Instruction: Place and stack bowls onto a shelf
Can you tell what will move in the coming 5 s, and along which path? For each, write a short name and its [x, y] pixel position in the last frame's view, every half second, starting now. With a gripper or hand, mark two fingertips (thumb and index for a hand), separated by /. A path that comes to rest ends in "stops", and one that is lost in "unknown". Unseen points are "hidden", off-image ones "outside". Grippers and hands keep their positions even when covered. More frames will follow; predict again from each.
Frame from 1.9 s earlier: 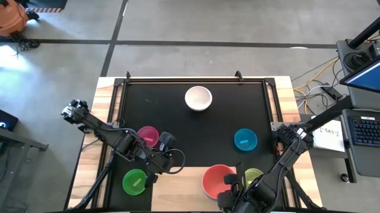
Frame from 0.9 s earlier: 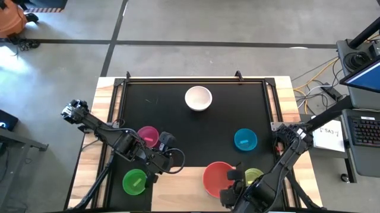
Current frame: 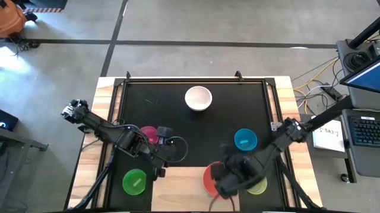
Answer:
white bowl: [198, 98] [198, 98] [198, 98] [198, 98] [198, 98] [198, 98] [202, 104] [207, 112] [210, 145] [216, 174] [221, 177]
left gripper: [166, 144]/[168, 155] [161, 141]/[163, 153] [153, 142]/[156, 153] [146, 143]/[149, 154] [145, 143]/[148, 153] [145, 143]/[148, 153] [146, 142]/[149, 152] [147, 142]/[150, 152] [148, 141]/[151, 151] [149, 143]/[152, 153] [151, 146]/[154, 156]
right gripper: [219, 164]/[229, 168] [206, 131]/[214, 138] [198, 107]/[203, 116] [196, 103]/[200, 112] [197, 102]/[200, 111] [200, 105]/[201, 108] [205, 111]/[206, 114] [211, 119]/[212, 121] [218, 150]/[220, 152] [226, 178]/[229, 180] [230, 181]/[233, 183]

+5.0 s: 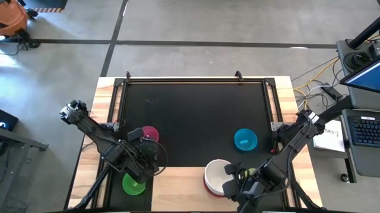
left gripper: [151, 146]/[154, 156] [151, 147]/[154, 157] [147, 151]/[151, 160] [147, 150]/[150, 159] [145, 144]/[149, 153] [146, 133]/[154, 145] [149, 128]/[157, 142] [152, 128]/[156, 140] [152, 129]/[154, 138] [152, 131]/[153, 135] [152, 131]/[154, 134]

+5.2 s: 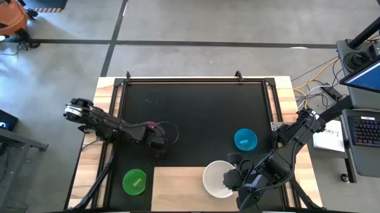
pink translucent bowl: [151, 133] [168, 136] [181, 162] [178, 178] [176, 186] [175, 188] stops
left gripper: [153, 131]/[154, 133] [166, 140]/[168, 142] [174, 168]/[176, 170] [171, 184]/[173, 186] [169, 192]/[171, 194] [163, 191]/[166, 194] [144, 182]/[150, 186] [125, 172]/[134, 177] [121, 180]/[132, 183] [125, 189]/[131, 186] [127, 188]/[129, 187]

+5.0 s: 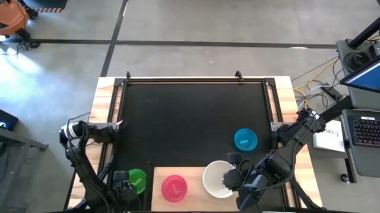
green translucent bowl: [135, 182] [130, 171] [131, 163] [153, 162] [170, 165] [173, 180] [172, 185] stops
left gripper: [127, 188]/[129, 187] [122, 178]/[124, 178] [123, 171]/[125, 171] [144, 170]/[145, 170] [161, 172]/[163, 172] [164, 186]/[166, 186] [164, 190]/[165, 190] [163, 190]/[165, 190] [164, 191]/[166, 191] [164, 190]/[166, 190] [162, 190]/[167, 188]

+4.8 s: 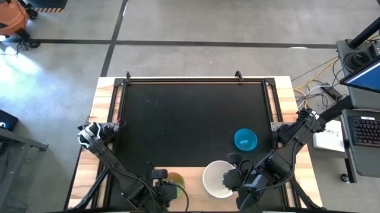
left gripper: [163, 190]/[167, 189] [161, 190]/[168, 186] [161, 190]/[168, 186] [160, 185]/[168, 181] [159, 173]/[167, 168] [155, 161]/[164, 155] [145, 150]/[153, 142] [144, 147]/[149, 137] [146, 146]/[150, 135] [148, 145]/[152, 134] [148, 145]/[154, 133]
right gripper: [226, 175]/[236, 180] [226, 175]/[236, 180] [226, 175]/[236, 180] [225, 176]/[234, 182] [221, 180]/[230, 185] [221, 161]/[230, 167] [228, 128]/[237, 137] [231, 126]/[240, 134] [233, 128]/[241, 135] [235, 129]/[241, 135] [236, 130]/[241, 135]
passer-by's hand: outside outside outside outside outside outside outside outside [2, 169]/[8, 166] [23, 119]/[30, 117] [15, 52]/[21, 51]

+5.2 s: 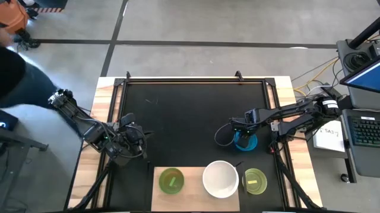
blue translucent bowl: [245, 140] [245, 140] [245, 140] [242, 137] [239, 135] [231, 128] [200, 102] [183, 92] [178, 92] [175, 94] [173, 95]
left gripper: [148, 145]/[154, 133] [149, 145]/[154, 133] [150, 144]/[156, 131] [150, 143]/[156, 130] [150, 143]/[156, 130] [152, 139]/[155, 126] [161, 118]/[151, 110] [167, 107]/[157, 102] [169, 104]/[160, 99] [171, 103]/[163, 95] [172, 102]/[166, 93]
right gripper: [236, 130]/[241, 135] [235, 130]/[240, 135] [236, 129]/[240, 134] [234, 127]/[238, 131] [233, 126]/[236, 128] [228, 120]/[229, 122] [205, 97]/[206, 99] [190, 88]/[191, 90] [185, 88]/[185, 91] [182, 90]/[183, 93] [180, 92]/[180, 95]

